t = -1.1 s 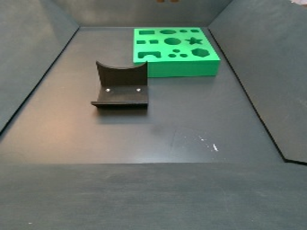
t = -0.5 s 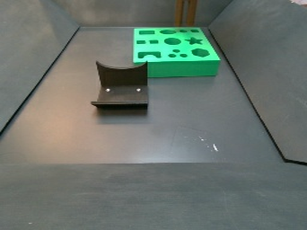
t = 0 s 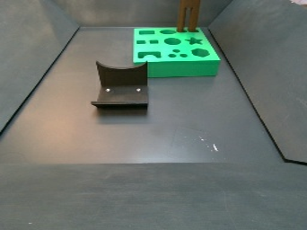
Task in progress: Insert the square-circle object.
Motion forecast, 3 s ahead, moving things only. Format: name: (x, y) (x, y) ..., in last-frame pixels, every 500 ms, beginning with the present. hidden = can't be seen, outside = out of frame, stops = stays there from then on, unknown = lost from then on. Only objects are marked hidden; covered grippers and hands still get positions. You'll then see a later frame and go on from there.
brown two-pronged square-circle peg: (189, 11) (190, 11) (191, 11) (193, 11) (196, 12) (197, 14) (198, 15)

